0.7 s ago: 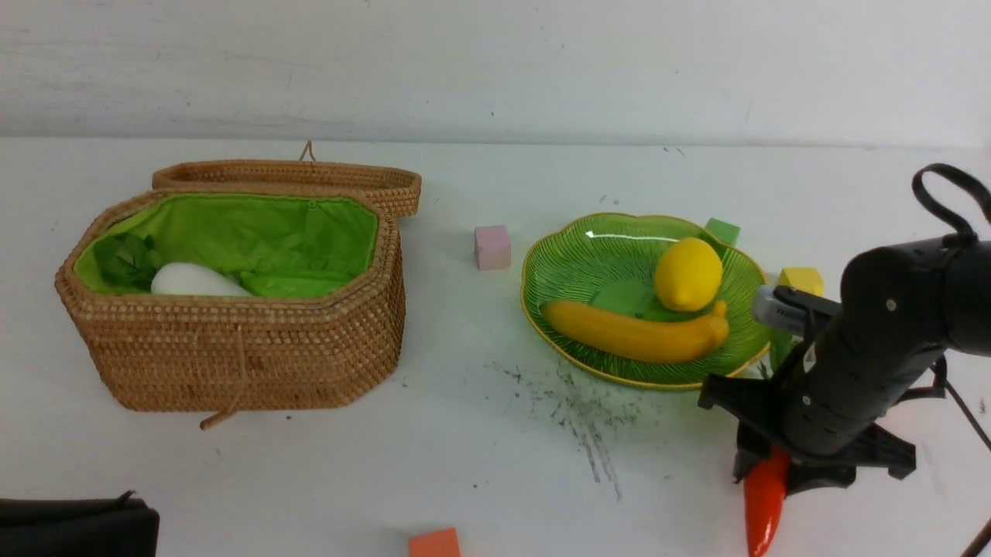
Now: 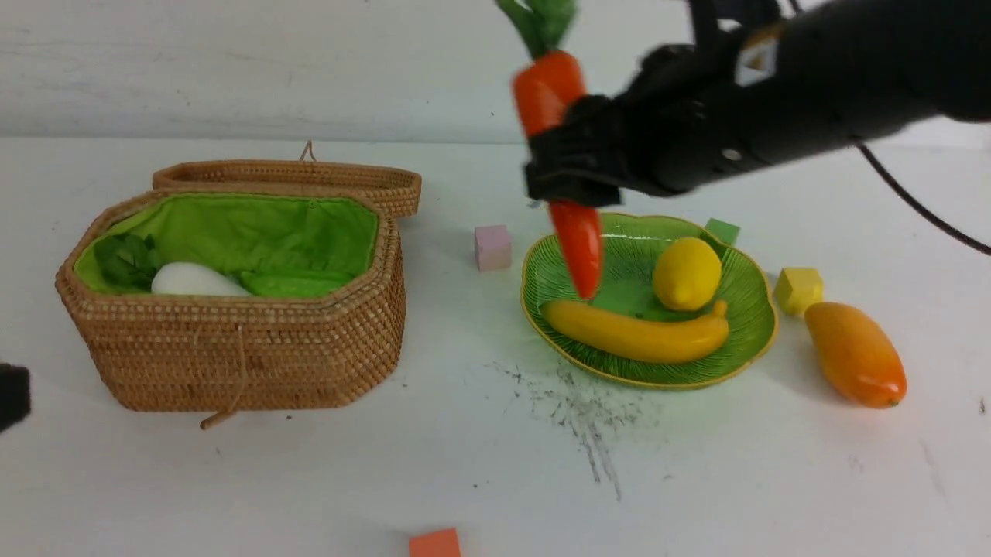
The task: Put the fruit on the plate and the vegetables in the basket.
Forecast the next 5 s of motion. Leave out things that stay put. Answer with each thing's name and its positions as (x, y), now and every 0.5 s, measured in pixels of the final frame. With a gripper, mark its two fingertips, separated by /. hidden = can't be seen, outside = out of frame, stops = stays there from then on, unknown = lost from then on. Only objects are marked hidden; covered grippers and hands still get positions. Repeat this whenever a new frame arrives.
orange carrot with green leaves: (559, 142) (359, 214) (239, 258) stops
orange mango: (855, 354) hidden hidden (855, 354) (853, 354) (849, 343) (850, 294) (639, 207) (630, 272) (600, 267) (589, 268)
robot's left gripper: (27, 400)/(28, 400) outside outside (132, 495)/(133, 496) (171, 544)/(173, 549) (170, 544)/(173, 551) (170, 535)/(174, 544) (154, 407)/(161, 416) (141, 393)/(148, 402) (143, 420)/(150, 429) (145, 469)/(152, 479)
robot's right gripper: (546, 189)/(590, 182) (226, 160)/(263, 131) (271, 148)/(331, 87) (750, 117)/(750, 117) (866, 333)/(946, 340) (803, 368)/(873, 377) (801, 317)/(865, 327) (602, 229)/(656, 227) (606, 223)/(662, 221) (905, 197)/(911, 196) outside

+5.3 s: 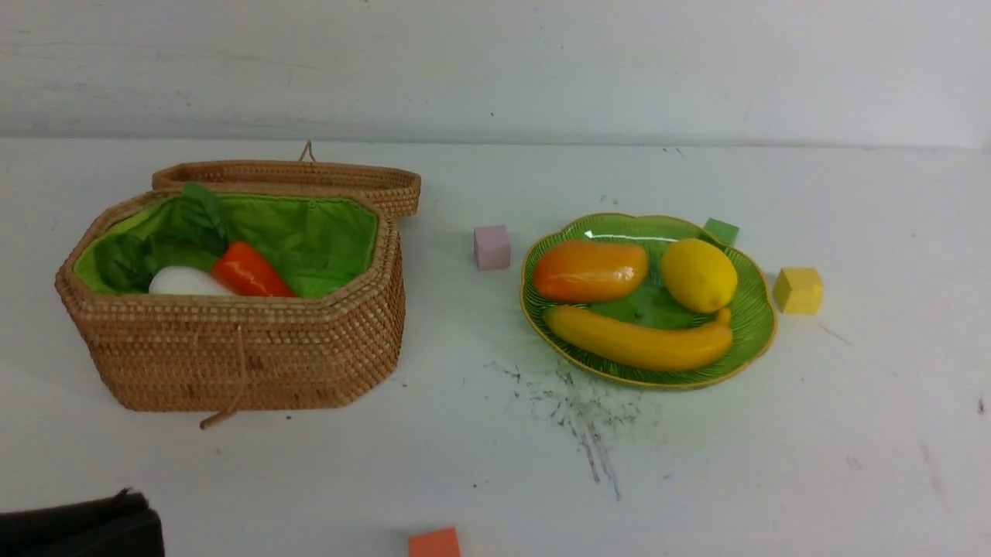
robot's left gripper: (146, 518)/(152, 527) outside outside outside outside outside (127, 548)/(135, 552) outside stops

